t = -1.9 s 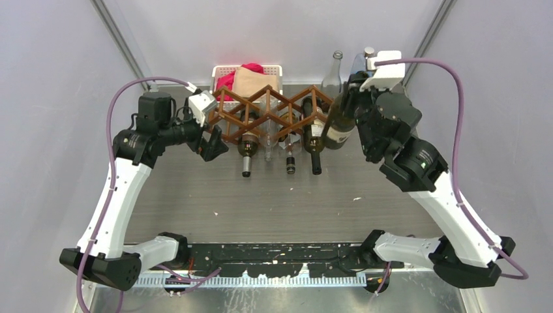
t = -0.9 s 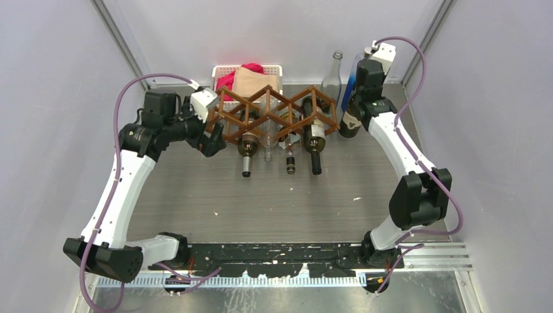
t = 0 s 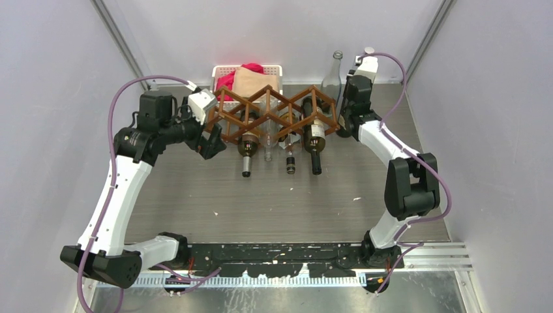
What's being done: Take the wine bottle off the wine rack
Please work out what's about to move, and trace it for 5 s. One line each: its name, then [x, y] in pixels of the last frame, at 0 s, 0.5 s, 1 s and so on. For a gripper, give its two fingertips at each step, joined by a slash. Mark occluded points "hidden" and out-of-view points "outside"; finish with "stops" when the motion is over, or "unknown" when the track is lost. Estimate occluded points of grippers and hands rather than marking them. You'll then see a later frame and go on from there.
tall clear glass bottle: [269, 132] [269, 132] [269, 132] [269, 132] [269, 132] [269, 132] [268, 142] [270, 158] [255, 163] [232, 167] [223, 170]
robot's left gripper: [207, 127]/[226, 145] [207, 129]/[226, 147] [207, 126]/[226, 144] [205, 124]/[225, 143] [205, 123]/[224, 142] [205, 122]/[224, 141] [207, 127]/[224, 149] [210, 134]/[222, 162] [217, 144]/[225, 174] [232, 151]/[234, 183] [232, 166]/[232, 184]
robot's right gripper: [355, 83]/[363, 85] [353, 72]/[380, 79] [294, 84]/[323, 87] [260, 145]/[284, 146] [257, 149]/[274, 150] [262, 147]/[271, 148] [265, 173]/[274, 174] [275, 183]/[284, 183] [273, 187]/[281, 185] [254, 191]/[262, 187] [244, 192]/[257, 184]

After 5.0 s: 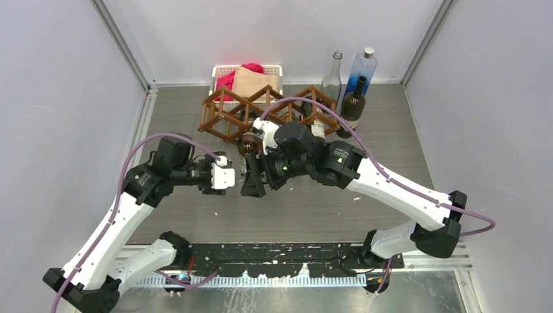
tall clear glass bottle: [222, 170] [243, 142] [244, 146] [244, 150] [247, 152] [291, 147] [346, 135] hidden hidden hidden hidden
robot's left gripper: [232, 165]/[232, 183] [237, 149]/[244, 165] [244, 154]/[250, 168] [251, 159]/[253, 173] [253, 159]/[254, 176] [229, 145]/[243, 168] [216, 133]/[236, 152] [215, 130]/[237, 147] stops
robot's right gripper: [242, 192]/[258, 182] [253, 156]/[275, 145] [228, 144]/[251, 134] [230, 150]/[242, 140] [234, 151]/[242, 143] [282, 138]/[301, 131] [345, 108]/[368, 112] [378, 108]/[397, 117] [382, 101]/[398, 110] [378, 98]/[393, 107] [378, 102]/[393, 112]

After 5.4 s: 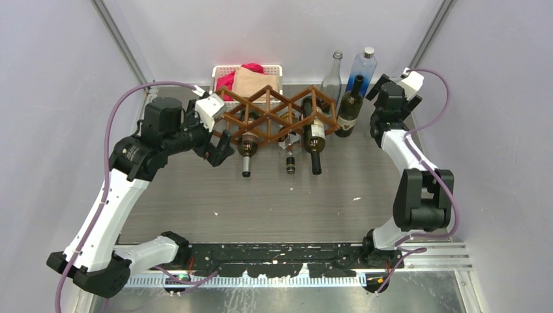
dark wine bottle with black neck: [314, 133] [314, 133] [314, 133] [314, 133] [314, 133] [314, 142] [316, 162] [303, 166] [283, 173] [264, 185] [264, 176]
robot's left gripper: [214, 129]/[234, 150] [215, 127]/[236, 146] [215, 127]/[236, 146] [215, 124]/[236, 144] [216, 124]/[237, 144] [215, 131]/[235, 151] [218, 138]/[235, 161] [227, 138]/[238, 166] [250, 152]/[249, 183] [251, 162]/[247, 187] [250, 155]/[249, 178]
robot's right gripper: [380, 91]/[402, 105] [341, 78]/[367, 89] [307, 130]/[331, 137] [301, 139]/[324, 146] [302, 139]/[322, 144] [303, 147]/[321, 152] [308, 166]/[325, 172] [310, 179]/[326, 185] [270, 184]/[286, 182] [249, 196]/[266, 189] [253, 188]/[273, 177]

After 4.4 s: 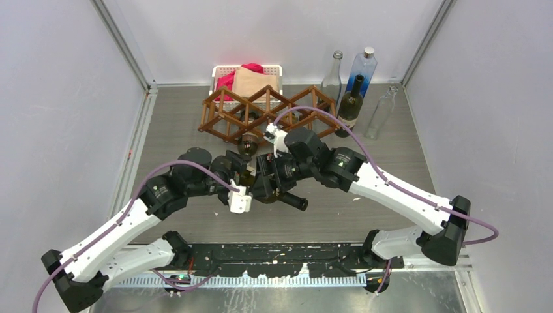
dark wine bottle with black neck: [264, 186] [264, 177] [263, 160] [259, 151] [257, 152] [276, 157] [330, 148] [357, 139] [357, 134] stops
robot's left gripper: [251, 159]/[247, 187] [251, 157]/[249, 180] [245, 150]/[248, 174] [253, 144]/[263, 167] [253, 147]/[263, 170] [250, 146]/[262, 175] [232, 134]/[247, 152] [219, 132]/[236, 147] [212, 124]/[232, 140] stops
robot's right gripper: [249, 195]/[266, 189] [252, 191]/[271, 180] [282, 156]/[305, 143] [298, 136]/[319, 125] [258, 119]/[272, 115] [274, 120]/[283, 118] [331, 115]/[342, 113] [365, 112]/[374, 113] [365, 105]/[374, 107] [360, 109]/[368, 111] [357, 95]/[384, 105]

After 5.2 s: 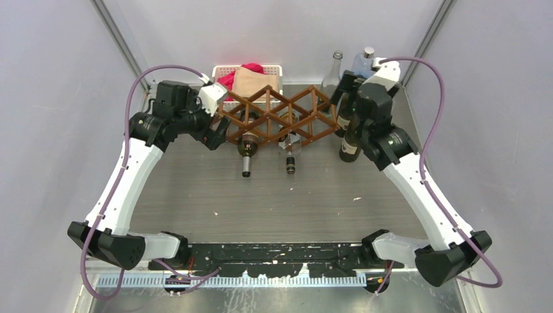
brown wine bottle with silver neck: [248, 140] [248, 140] [248, 140] [248, 138] [250, 141] [250, 146] [253, 157] [255, 168] [254, 173] [252, 170] [249, 169]
wooden lattice wine rack: [270, 115] [270, 115] [270, 115] [269, 114] [269, 114] [268, 115] [266, 117] [260, 119] stops
robot's left gripper: [205, 120]/[226, 138] [191, 115]/[214, 129] [189, 115]/[212, 129] [191, 119]/[213, 134] [192, 121]/[214, 137] [197, 124]/[217, 140] [215, 143]/[226, 168] [226, 163]/[227, 191] [226, 158]/[224, 181] [221, 149]/[220, 163] [221, 153]/[220, 168]
robot's right gripper: [339, 87]/[369, 96] [258, 140]/[284, 139] [242, 164]/[260, 163] [240, 159]/[251, 159] [246, 164]/[254, 164] [245, 168]/[254, 168] [255, 178]/[263, 177] [261, 190]/[268, 190] [260, 197]/[267, 196] [254, 191]/[262, 189] [251, 188]/[265, 185]

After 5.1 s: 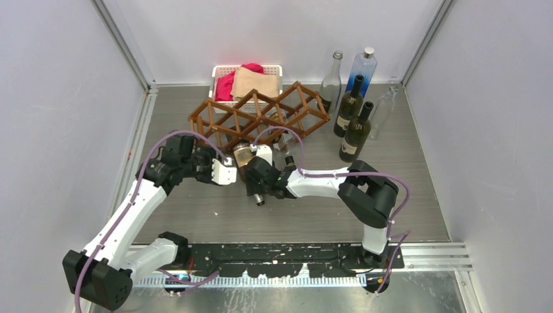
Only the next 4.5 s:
brown wine bottle with silver neck: [248, 169] [250, 172] [253, 175] [254, 177] [246, 179] [241, 180] [241, 170] [240, 167] [259, 171] [293, 169]
robot's left gripper: [221, 154]/[221, 171] [221, 154]/[220, 176] [223, 154]/[222, 177] [228, 157]/[226, 181] [238, 165]/[233, 193] [238, 168]/[233, 191] [237, 160]/[242, 183] [242, 159]/[250, 179] [242, 154]/[253, 178] [232, 143]/[245, 164]
robot's right gripper: [250, 187]/[265, 184] [251, 189]/[259, 187] [255, 188]/[263, 186] [265, 200]/[273, 198] [257, 201]/[264, 198] [249, 204]/[257, 201] [254, 172]/[275, 165] [249, 146]/[268, 144] [254, 137]/[262, 136] [297, 143]/[306, 141]

